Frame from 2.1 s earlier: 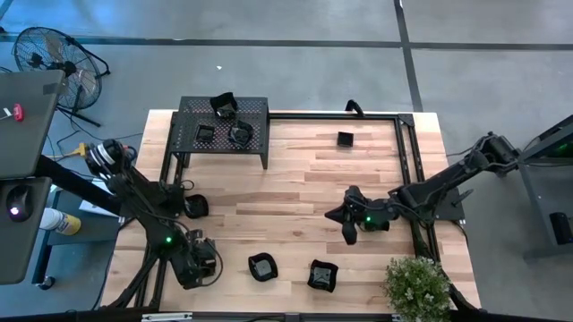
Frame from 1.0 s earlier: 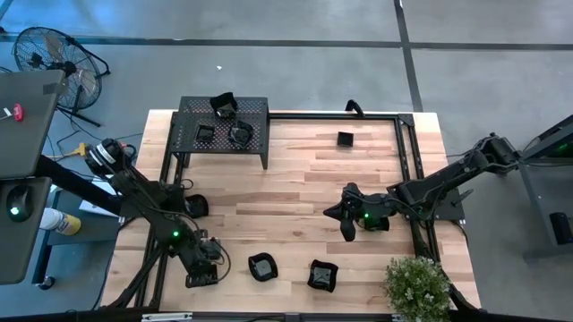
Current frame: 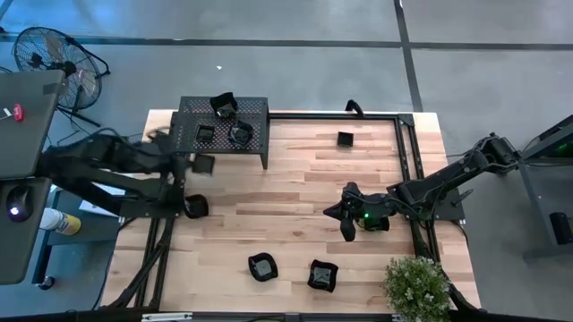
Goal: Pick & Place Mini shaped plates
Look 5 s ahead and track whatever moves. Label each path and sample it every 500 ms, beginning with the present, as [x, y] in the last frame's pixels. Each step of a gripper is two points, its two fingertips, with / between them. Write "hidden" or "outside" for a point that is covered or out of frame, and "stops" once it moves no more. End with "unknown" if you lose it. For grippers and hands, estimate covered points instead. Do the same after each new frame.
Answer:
small black square dish: [203, 164] [207, 154] [208, 138] [204, 130] [202, 130] [202, 130] stops
robot's left gripper: [196, 163]/[196, 163] [194, 149]/[194, 149] [202, 137]/[202, 137] [194, 128]/[194, 128] [194, 129]/[194, 129] [193, 129]/[193, 129] [197, 131]/[197, 131] [197, 130]/[197, 130] [192, 126]/[196, 126] [199, 129]/[199, 129] [239, 158]/[239, 158]
robot's right gripper: [323, 212]/[323, 212] [320, 208]/[321, 207] [320, 210]/[320, 210] [321, 211]/[321, 211] [321, 211]/[321, 211] [321, 211]/[321, 211] [320, 210]/[320, 210] [320, 210]/[320, 210] [320, 209]/[320, 208] [343, 193]/[343, 193] [364, 207]/[366, 202]

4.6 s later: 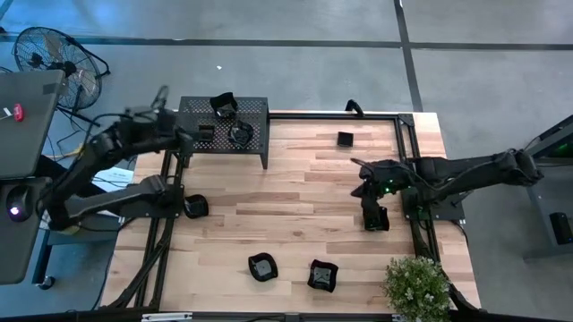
black flared square dish: [376, 219] [376, 219] [373, 220] [360, 226] [356, 227] [354, 226] [329, 222] [274, 211] [253, 214] stops
robot's left gripper: [204, 133]/[204, 133] [243, 161]/[243, 162] [242, 169]/[242, 169] [241, 171]/[241, 171] [240, 173]/[240, 173] [239, 174]/[239, 174] [238, 175]/[238, 175] [238, 176]/[238, 176] [234, 180]/[234, 180] [238, 190]/[238, 190] [248, 202]/[252, 206]
robot's right gripper: [350, 195]/[350, 195] [364, 208]/[366, 202] [369, 212]/[370, 207] [352, 209]/[352, 209] [352, 210]/[353, 205] [357, 222]/[359, 217] [341, 215]/[341, 215] [283, 206]/[283, 206] [262, 203]/[264, 201] [280, 187]/[280, 186] [309, 169]/[309, 169]

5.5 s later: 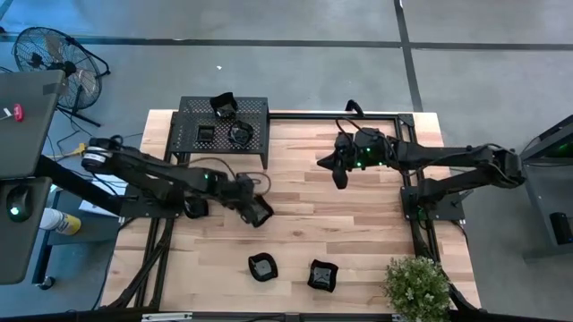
black flared square dish: [258, 212] [244, 128] [228, 94] [221, 100] [223, 103] stops
robot's left gripper: [252, 206]/[252, 206] [235, 125]/[235, 125] [221, 90]/[221, 90] [214, 96]/[214, 96] [213, 93]/[215, 96] [215, 88]/[216, 90] [260, 125]/[260, 125] [264, 165]/[264, 165] [249, 187]/[249, 187] [251, 236]/[252, 239] [257, 256]/[259, 262]
robot's right gripper: [317, 164]/[317, 164] [317, 167]/[317, 167] [317, 167]/[317, 167] [317, 166]/[317, 166] [317, 166]/[317, 166] [319, 164]/[319, 164] [334, 157]/[334, 157] [341, 150]/[341, 150] [340, 152]/[344, 151] [335, 156]/[340, 153] [333, 158]/[337, 154]

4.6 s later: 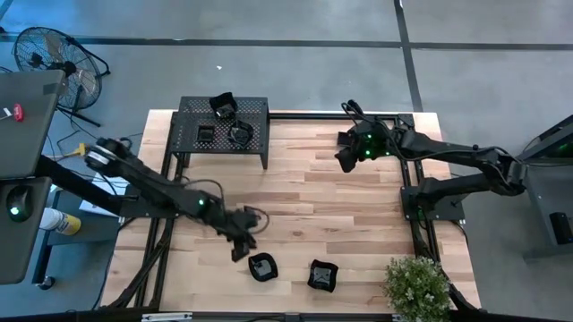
black rounded dish: [262, 267] [261, 263] [261, 261] [258, 254] [257, 251] [258, 252] [258, 245] [260, 182] [246, 136] [238, 131] [240, 134]
robot's left gripper: [255, 244]/[256, 249] [258, 255]/[260, 261] [257, 257]/[259, 263] [253, 242]/[256, 248] [254, 238]/[257, 244] [252, 235]/[254, 241] [254, 241]/[254, 241] [263, 191]/[263, 191] [235, 135]/[235, 135] [226, 133]/[227, 132] [226, 134]/[229, 132]

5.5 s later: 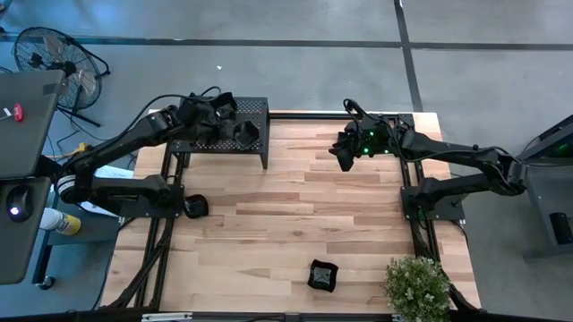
small black square dish: [345, 140] [345, 140] [345, 140] [344, 139] [341, 142] [339, 143] [338, 144] [335, 146] [323, 157] [285, 189] [261, 202]
robot's left gripper: [230, 137]/[231, 137] [225, 133]/[228, 134] [246, 148]/[246, 149] [245, 159]/[245, 159] [243, 163]/[243, 163] [241, 172]/[241, 172] [241, 174]/[242, 174] [241, 175]/[241, 176] [240, 176]/[240, 176] [239, 187]/[239, 187] [241, 187]/[241, 187]
robot's right gripper: [328, 151]/[332, 147] [331, 145]/[335, 142] [345, 141]/[346, 140] [348, 142]/[355, 143] [348, 141]/[349, 141] [333, 157]/[334, 157] [347, 143]/[355, 144] [345, 147]/[345, 147] [331, 153]/[331, 153] [295, 189]/[295, 189] [259, 197]/[259, 196]

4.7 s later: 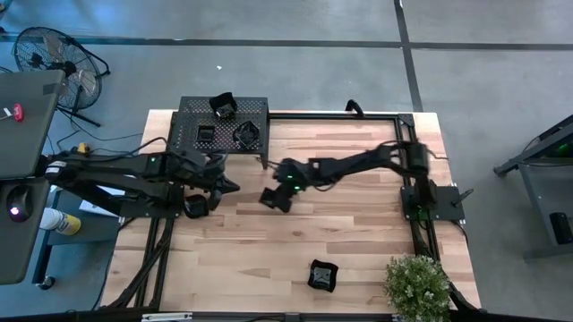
small black square dish: [269, 198] [255, 205] [256, 205] [256, 205] [256, 205] [256, 207] [252, 202] [231, 171] [212, 142] [206, 132] [205, 132]
robot's left gripper: [239, 189]/[239, 189] [240, 185]/[240, 185] [240, 189]/[240, 189] [253, 194]/[253, 194] [245, 198]/[249, 199] [246, 198]/[251, 200] [253, 199]/[253, 199] [227, 161]/[227, 161] [204, 139]/[204, 139] [196, 126]/[196, 126] [197, 126]/[198, 126]
robot's right gripper: [275, 193]/[275, 192] [259, 198]/[260, 195] [277, 191]/[277, 190] [312, 187]/[312, 186] [328, 180]/[328, 180] stops

